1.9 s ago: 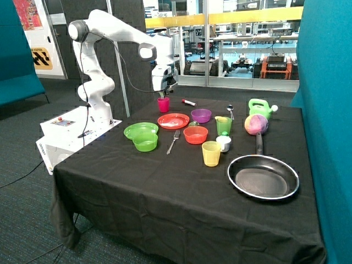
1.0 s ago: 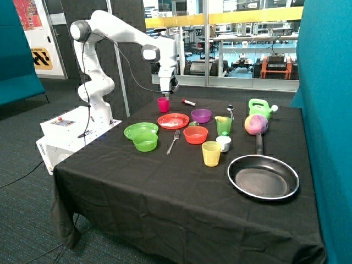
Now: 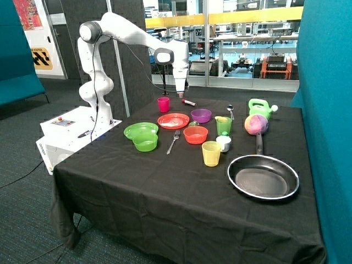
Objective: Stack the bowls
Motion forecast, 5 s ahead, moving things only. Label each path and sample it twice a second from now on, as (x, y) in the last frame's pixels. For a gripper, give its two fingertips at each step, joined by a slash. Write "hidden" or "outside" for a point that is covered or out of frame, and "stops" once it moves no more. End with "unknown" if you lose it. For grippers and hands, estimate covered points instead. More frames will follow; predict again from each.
gripper: (182, 97)/(182, 96) (186, 99)/(186, 97) (189, 100)/(189, 98) (193, 101)/(193, 99) (195, 103)/(195, 101) (197, 106)/(196, 104) (198, 108)/(198, 106) (200, 110)/(200, 108) (201, 112)/(200, 110) (201, 113)/(201, 111) (200, 113)/(200, 113)

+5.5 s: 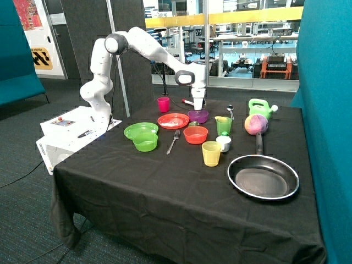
purple bowl: (198, 117) (198, 111) (198, 105) (195, 105) (192, 106) (189, 106) (190, 110) (192, 114) (194, 119) (193, 122) (192, 125)
gripper: (199, 113)/(199, 113) (199, 109)/(199, 108) (199, 101)/(199, 100) (198, 95)/(198, 95) (195, 96)/(195, 96) (192, 100)/(192, 100) (192, 104)/(192, 103) (195, 108)/(195, 108) (196, 114)/(196, 113) (196, 117)/(196, 116) (194, 121)/(194, 121)

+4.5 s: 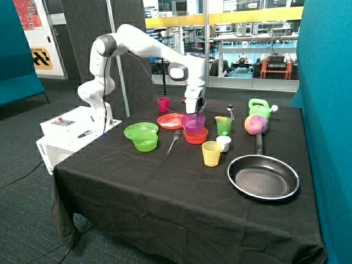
purple bowl: (193, 122) (192, 125) (190, 128) (192, 128) (192, 128) (193, 129) (193, 132) stops
gripper: (196, 117)/(196, 116) (194, 121)/(194, 121) (193, 123)/(193, 123) (194, 122)/(195, 122) (196, 122)/(196, 122) (195, 123)/(195, 123) (195, 124)/(196, 122) (195, 121)/(196, 118) (189, 117)/(191, 112) (182, 113)/(185, 109) (175, 111)/(179, 107)

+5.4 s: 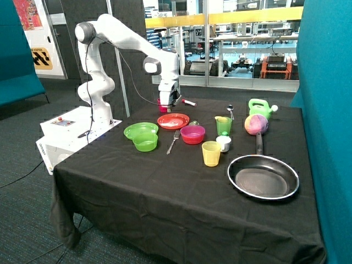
gripper: (170, 111)/(174, 107) (168, 111)/(171, 107) (164, 110)/(167, 106) (159, 109)/(163, 106) (155, 111)/(160, 108) (154, 114)/(159, 110) (150, 117)/(155, 114) (147, 121)/(153, 118) (147, 125)/(153, 121) (146, 128)/(152, 124) (146, 130)/(152, 126)

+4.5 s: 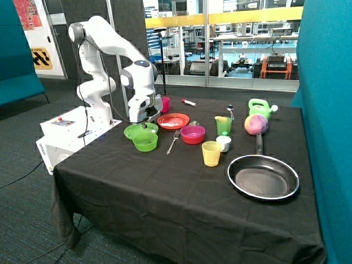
green bowl: (145, 142) (145, 142) (145, 142) (145, 142) (145, 142) (145, 142) (145, 142) (145, 142) (145, 140) (149, 135) (156, 124)
gripper: (146, 128)/(152, 124) (146, 130)/(152, 126) (149, 132)/(154, 129) (150, 134)/(155, 131) (149, 136)/(155, 133) (150, 137)/(154, 134) (151, 137)/(153, 136) (151, 137)/(152, 137) (152, 136)/(152, 136) (155, 128)/(155, 128) (161, 117)/(162, 117)

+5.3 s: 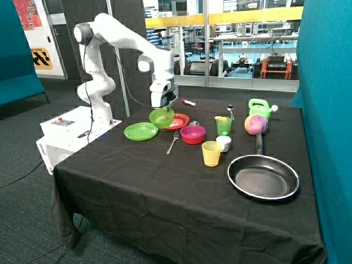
green bowl: (162, 118) (172, 112) (177, 114) (183, 116) (188, 118) (190, 121) (191, 124) (191, 127) (191, 129) stops
gripper: (167, 111)/(167, 111) (176, 106)/(176, 106) (183, 107)/(183, 107) (187, 109)/(188, 109) (191, 112)/(191, 112) (193, 115)/(193, 115) (194, 118)/(194, 118) (194, 121)/(194, 121) stops

